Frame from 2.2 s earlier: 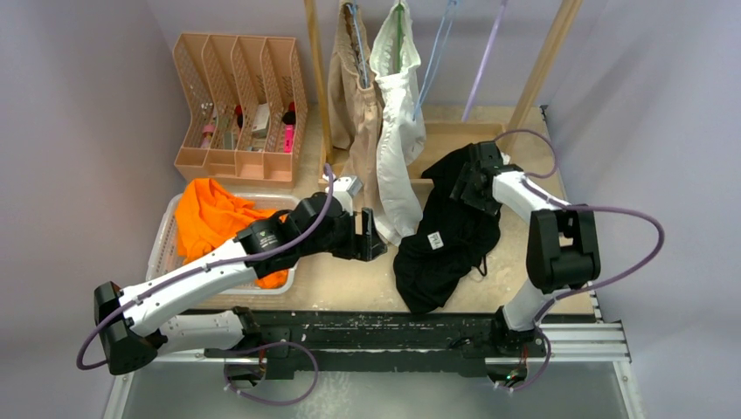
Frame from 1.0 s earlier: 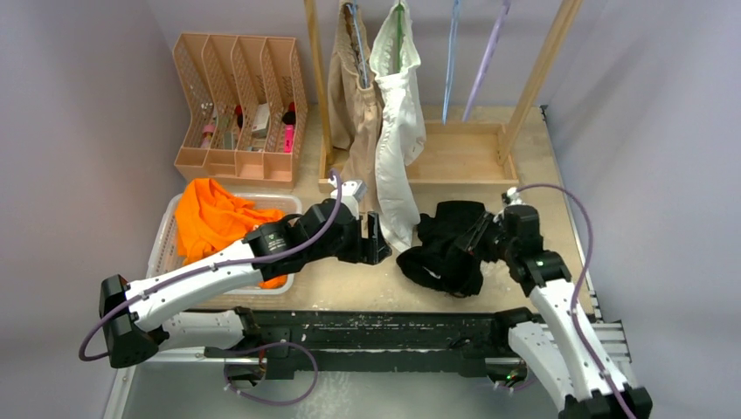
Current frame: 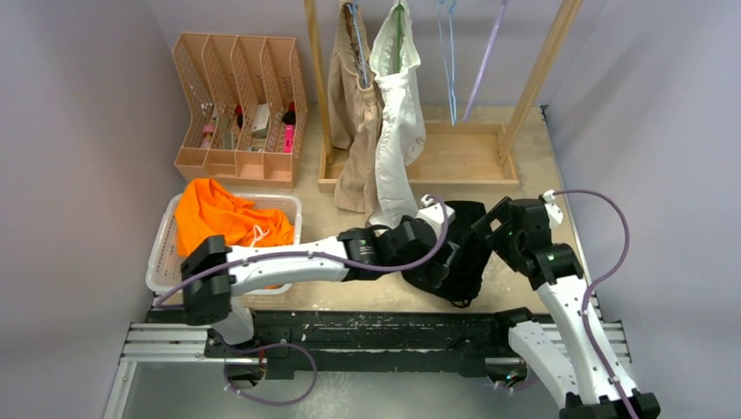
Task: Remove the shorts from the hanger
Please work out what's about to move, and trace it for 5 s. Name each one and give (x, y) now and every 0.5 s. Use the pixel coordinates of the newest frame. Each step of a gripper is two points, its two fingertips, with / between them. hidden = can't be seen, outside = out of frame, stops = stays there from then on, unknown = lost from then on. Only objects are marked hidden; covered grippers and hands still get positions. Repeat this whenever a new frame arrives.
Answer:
black shorts: (449, 251) (449, 251) (452, 254) (429, 267) (390, 259) (311, 201) (251, 152) (228, 179) (217, 179) (197, 160) (177, 158)
robot's left gripper: (418, 253)/(446, 272) (443, 255)/(463, 281) (455, 271)/(457, 273) (431, 271)/(434, 273) (384, 249)/(388, 251) (305, 203)/(309, 203) (246, 149)/(251, 147) (223, 162)/(228, 160) (219, 204)/(223, 202) (180, 149)/(184, 146) (144, 127)/(149, 124)
robot's right gripper: (476, 225)/(501, 250) (493, 218)/(513, 248) (485, 228)/(499, 258) (483, 227)/(501, 255) (477, 228)/(496, 255) (483, 220)/(502, 247) stops

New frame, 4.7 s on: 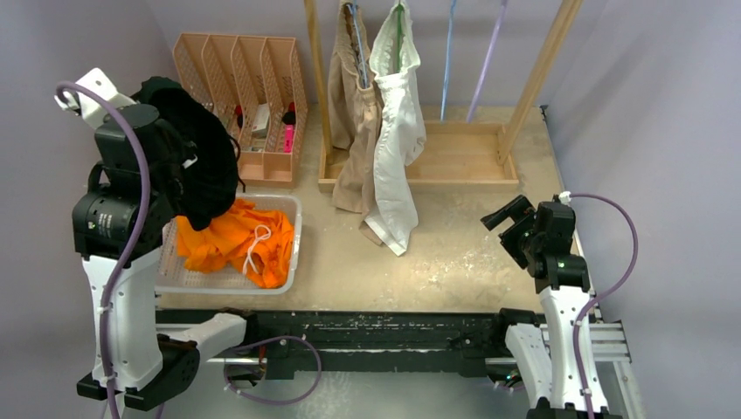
black shorts: (188, 152) (168, 164) (205, 209) (226, 238) (224, 240) (225, 244) (225, 248) stops
robot's left gripper: (163, 134)/(167, 130) (130, 131)/(134, 127) (206, 191)/(211, 189) (220, 225)/(223, 223) (212, 237)/(229, 217) (213, 188)/(230, 171) (258, 244)/(264, 228) (237, 216)/(247, 197) (241, 204)/(258, 186) (230, 208)/(253, 191) (232, 218)/(256, 201)
robot's right gripper: (484, 219)/(506, 244) (484, 219)/(505, 244) (482, 223)/(504, 248) (481, 224)/(503, 249) (484, 217)/(507, 241) (485, 215)/(509, 238) (480, 207)/(507, 226) (469, 187)/(493, 188) (424, 173)/(448, 167) (405, 119)/(439, 115) (392, 97)/(425, 96)

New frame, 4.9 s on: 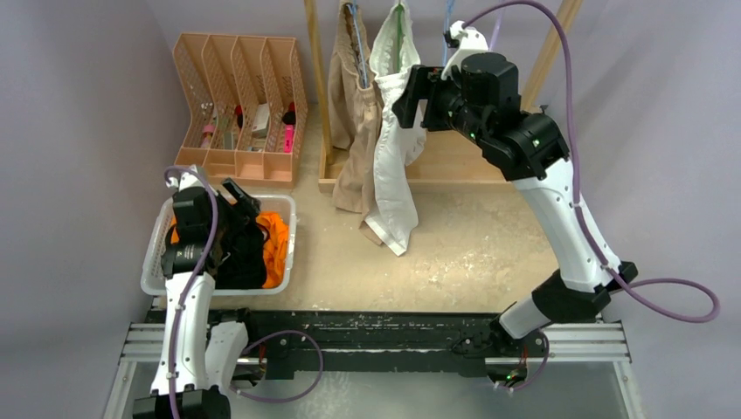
white shorts: (397, 131) (397, 131) (397, 132) (397, 134) (405, 140) (418, 157) (428, 199) (427, 231) (417, 231) stops
green hanger: (399, 35) (399, 35) (399, 35) (397, 37) (409, 43) (425, 68) (439, 139) (445, 203) (431, 217) (430, 219) (431, 223)
robot's left gripper: (233, 218)/(257, 201) (233, 219)/(258, 202) (235, 220)/(260, 204) (237, 220)/(261, 204) (237, 221)/(261, 204) (237, 221)/(261, 205) (238, 222)/(262, 206) (259, 213)/(280, 198) (346, 223)/(370, 216) (420, 195)/(445, 188) (442, 206)/(456, 198)
robot's right gripper: (395, 105)/(429, 103) (385, 83)/(415, 84) (387, 78)/(414, 78) (401, 77)/(402, 77) (426, 69)/(427, 69) (429, 106)/(431, 106) (467, 181)/(468, 181) (464, 241)/(465, 242) (448, 248)/(449, 249) stops

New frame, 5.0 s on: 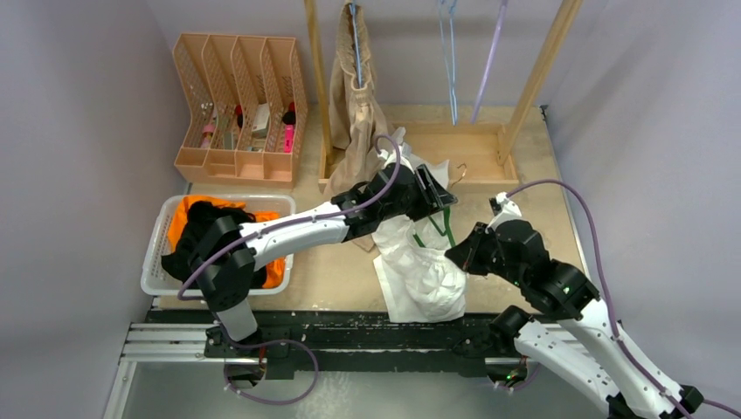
white shorts: (417, 233) (419, 233) (419, 232) (419, 231) (419, 231) (421, 231) (433, 229) (445, 227) stops
green hanger: (432, 223) (435, 224) (431, 227) (431, 227) (431, 228) (443, 225) (452, 223) (459, 222) stops
robot's left gripper: (443, 206)/(455, 200) (444, 201)/(452, 197) (445, 205)/(449, 202) (445, 206)/(449, 204) (448, 207)/(452, 204) (437, 207)/(455, 198) (423, 249)/(446, 253) (435, 237)/(457, 244) (437, 243)/(454, 249) (439, 248)/(459, 256) (443, 246)/(445, 247)
robot's right gripper: (448, 252)/(449, 252) (450, 253)/(451, 253) (445, 236)/(459, 240) (437, 225)/(447, 228) (439, 219)/(441, 220) (453, 219)/(453, 220) (478, 212)/(479, 212) stops

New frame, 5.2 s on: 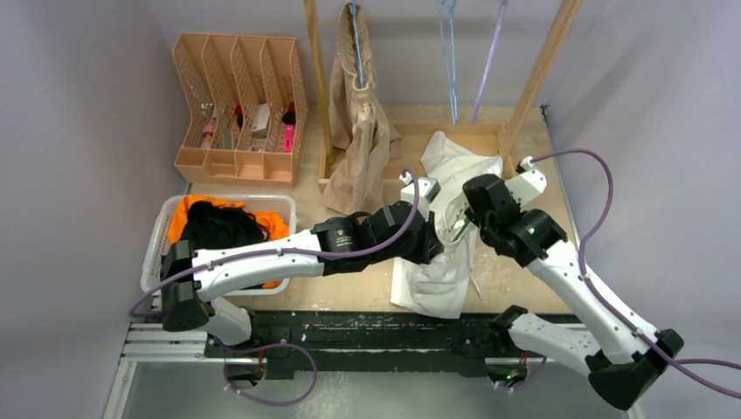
green hanger: (463, 216) (462, 214) (460, 218) (460, 225) (460, 232) (461, 239) (446, 247) (442, 248) (442, 249) (441, 236) (440, 221)
robot's left gripper: (440, 247)/(442, 248) (432, 269)/(433, 270) (425, 270)/(427, 271) (413, 260)/(415, 261) (400, 225)/(402, 225) (381, 222)/(403, 223) (409, 254)/(428, 253) (411, 263)/(430, 257) (429, 255)/(431, 254) (433, 244)/(435, 242) (434, 233)/(435, 231)
robot's right gripper: (479, 204)/(480, 204) (478, 196)/(478, 197) (478, 195)/(478, 195) (480, 195)/(480, 195) (473, 202)/(474, 202) (469, 215)/(469, 215) (454, 229)/(455, 229) (453, 228)/(453, 228) (444, 227)/(450, 231) (443, 236)/(466, 248) (448, 250)/(465, 254)

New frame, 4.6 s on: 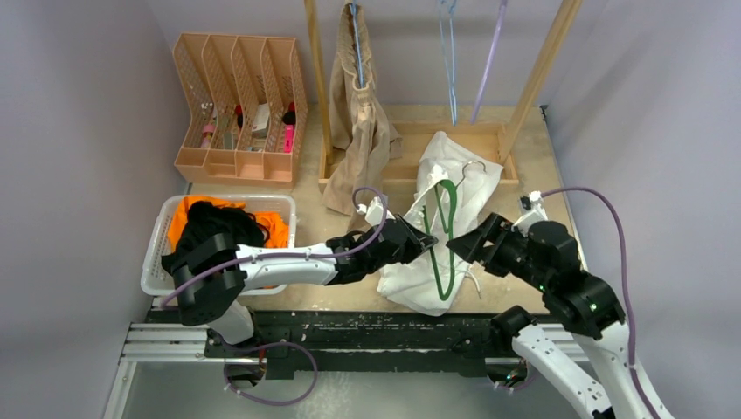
green hanger: (440, 231) (440, 218) (447, 215) (457, 222) (458, 229) (454, 234) (454, 234) (457, 238) (458, 240) (455, 233) (452, 234)
robot's left gripper: (433, 240)/(435, 239) (436, 228)/(437, 226) (435, 230)/(440, 220) (411, 224)/(421, 212) (397, 224)/(401, 220) (391, 230)/(407, 220) (400, 221)/(425, 222) (393, 215)/(395, 216) (375, 206)/(377, 206) (356, 213)/(375, 212) (424, 169)/(449, 169)
robot's right gripper: (448, 242)/(468, 251) (448, 251)/(462, 254) (456, 249)/(456, 249) (480, 258)/(480, 258) (487, 263)/(487, 263) (477, 267)/(477, 267) (478, 265)/(479, 265) (485, 272)/(485, 272) (497, 280)/(497, 280) (491, 269)/(492, 269) (487, 267)/(488, 267)

